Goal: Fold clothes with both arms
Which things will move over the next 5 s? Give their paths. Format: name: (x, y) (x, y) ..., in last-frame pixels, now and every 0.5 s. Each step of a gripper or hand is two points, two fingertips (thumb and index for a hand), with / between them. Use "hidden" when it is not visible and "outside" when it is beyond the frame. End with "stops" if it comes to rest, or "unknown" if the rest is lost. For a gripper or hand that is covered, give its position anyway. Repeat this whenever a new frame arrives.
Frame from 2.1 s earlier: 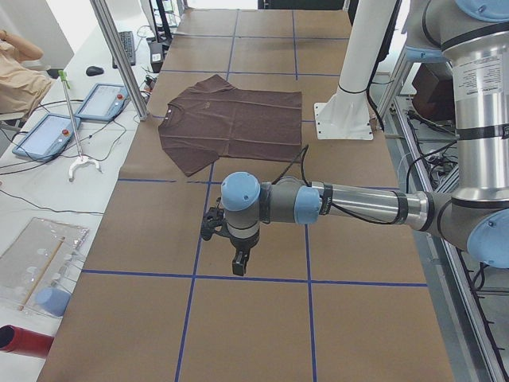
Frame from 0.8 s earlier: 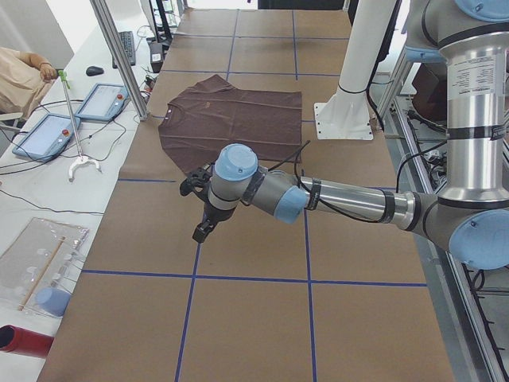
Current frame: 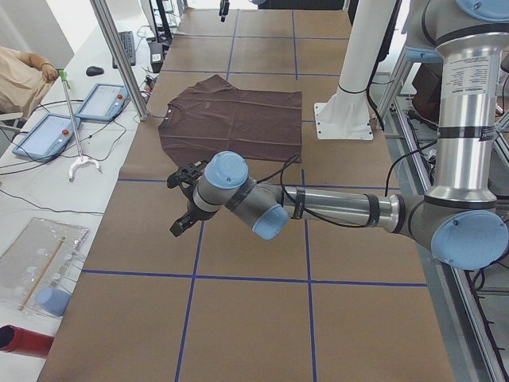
robot's left gripper: (179, 232)/(201, 214) (178, 230)/(201, 213) (178, 230)/(201, 213) (178, 230)/(201, 213) (178, 230)/(201, 213) (178, 230)/(201, 213) (178, 230)/(201, 213) (178, 230)/(201, 213) (175, 227)/(198, 211) (170, 195)/(190, 178) (173, 173)/(185, 155)
robot's right gripper: (222, 23)/(220, 18) (213, 60)/(214, 54) (213, 76)/(214, 71) (214, 79)/(215, 74) (215, 80)/(216, 75) (214, 78)/(215, 77) (207, 79)/(207, 78) (205, 88)/(205, 88) (206, 95)/(207, 91) (201, 76)/(203, 68) (206, 40)/(205, 34)

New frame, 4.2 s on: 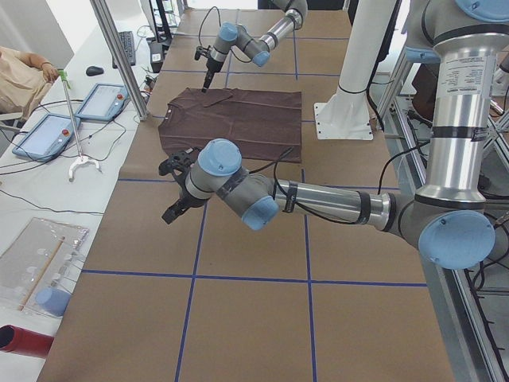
robot's left gripper: (170, 217)/(192, 200) (174, 178)/(190, 161) (174, 172)/(182, 155) (178, 173)/(181, 162) (186, 174)/(188, 165) (188, 176)/(189, 168) (188, 177)/(190, 169) (189, 173)/(189, 173) (188, 163)/(188, 163) (191, 139)/(191, 139) (196, 133)/(196, 133)
robot's right gripper: (203, 91)/(205, 84) (203, 58)/(203, 51) (211, 30)/(209, 23) (214, 25)/(212, 19) stops

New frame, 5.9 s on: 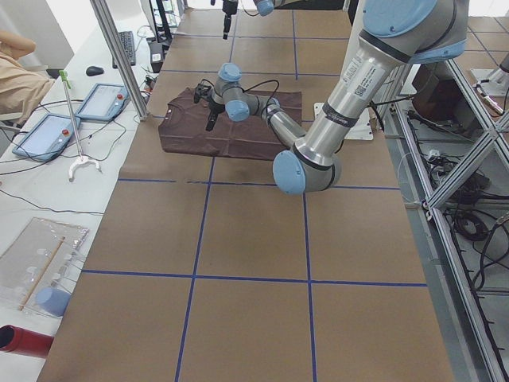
robot's left gripper: (208, 130)/(212, 117) (234, 131)/(238, 115) (272, 143)/(274, 127) (294, 157)/(293, 146) (295, 163)/(294, 154) (297, 163)/(296, 156) (297, 160)/(297, 160) (297, 157)/(297, 156) (298, 152)/(298, 152) stops
robot's right gripper: (225, 39)/(225, 33) (259, 59)/(261, 55) (288, 77)/(291, 72) (292, 78)/(294, 73) (292, 78)/(294, 73) (292, 78)/(294, 73) (292, 78)/(295, 73) (296, 83)/(298, 76) (298, 90)/(299, 83) (298, 95)/(299, 89) (298, 95)/(299, 91)

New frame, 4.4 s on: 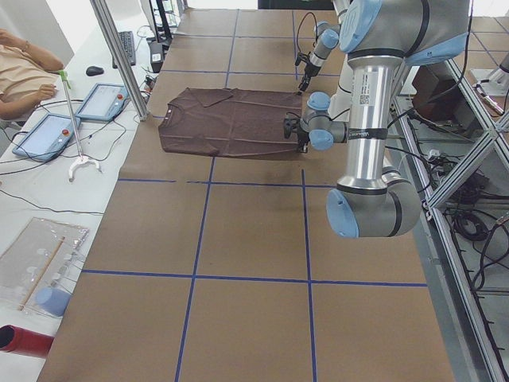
dark brown T-shirt: (231, 123) (231, 123) (231, 123) (231, 123) (232, 122) (240, 121) (248, 122) (245, 124) (241, 125) (237, 127) (233, 129)
robot's left gripper: (298, 152)/(298, 151) (298, 151)/(298, 151) (298, 151)/(298, 151) (298, 151)/(298, 151) (298, 150)/(298, 149) (308, 126)/(308, 126) (318, 99)/(318, 99) (288, 107)/(288, 106) (250, 117)/(250, 117) (223, 138)/(223, 137) (210, 156)/(210, 155)
robot's right gripper: (298, 95)/(299, 88) (298, 95)/(299, 90) (298, 95)/(299, 91) (298, 95)/(299, 92) (298, 93)/(298, 93) (301, 76)/(301, 76) (308, 54)/(308, 54) (284, 59)/(284, 59) (250, 59)/(250, 58) (229, 76)/(229, 75) (221, 88)/(221, 88)

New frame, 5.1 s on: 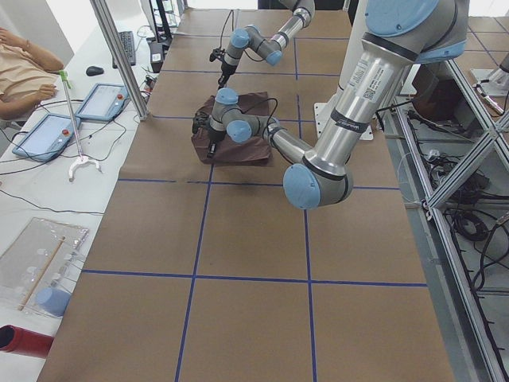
dark brown T-shirt: (232, 130) (232, 130) (232, 130) (232, 130) (232, 130) (232, 130) (232, 130) (224, 136) (216, 143) (210, 147) (203, 150)
hand on the right: outside (2, 25)/(0, 16) (1, 27)/(0, 18) (1, 29)/(0, 21) (1, 32)/(0, 24) (1, 30)/(0, 22) (1, 29)/(0, 21) (3, 28)/(2, 20) (6, 27)/(4, 19) (7, 29)/(3, 22) (8, 31)/(3, 27)
robot's left gripper: (209, 157)/(209, 157) (208, 158)/(208, 157) (213, 155)/(217, 143) (246, 161)/(247, 148) (261, 161)/(260, 153) (264, 162)/(264, 155) (266, 161)/(266, 159) (253, 169)/(253, 168) (201, 180)/(201, 180) (163, 172)/(164, 172) (157, 181)/(157, 180)
robot's right gripper: (221, 89)/(221, 89) (220, 90)/(220, 89) (218, 87)/(221, 80) (219, 84)/(223, 76) (219, 84)/(223, 76) (219, 84)/(223, 75) (220, 84)/(224, 75) (220, 84)/(224, 75) (220, 84)/(224, 75) (220, 82)/(224, 74) (224, 87)/(228, 79)

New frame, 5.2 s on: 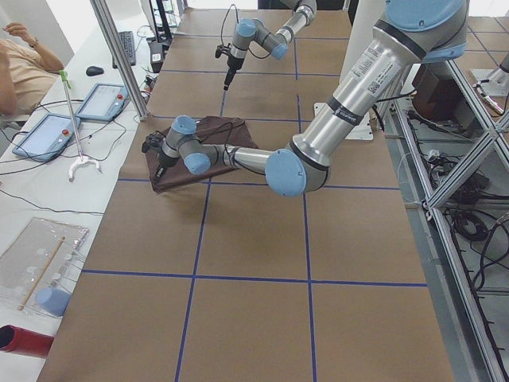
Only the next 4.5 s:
dark brown T-shirt: (200, 152) (200, 152) (200, 152) (200, 152) (200, 152) (200, 152) (200, 152) (201, 151) (204, 149) (231, 129)
robot's left gripper: (157, 181)/(159, 177) (167, 177)/(176, 162) (170, 174)/(179, 159) stops
robot's right gripper: (225, 90)/(229, 82) (216, 103)/(222, 96) (216, 115)/(220, 109) (217, 117)/(220, 112) (217, 119)/(220, 114) (218, 119)/(221, 115) (219, 120)/(221, 116) (219, 118)/(219, 118) (225, 113)/(225, 113) (255, 101)/(255, 101)

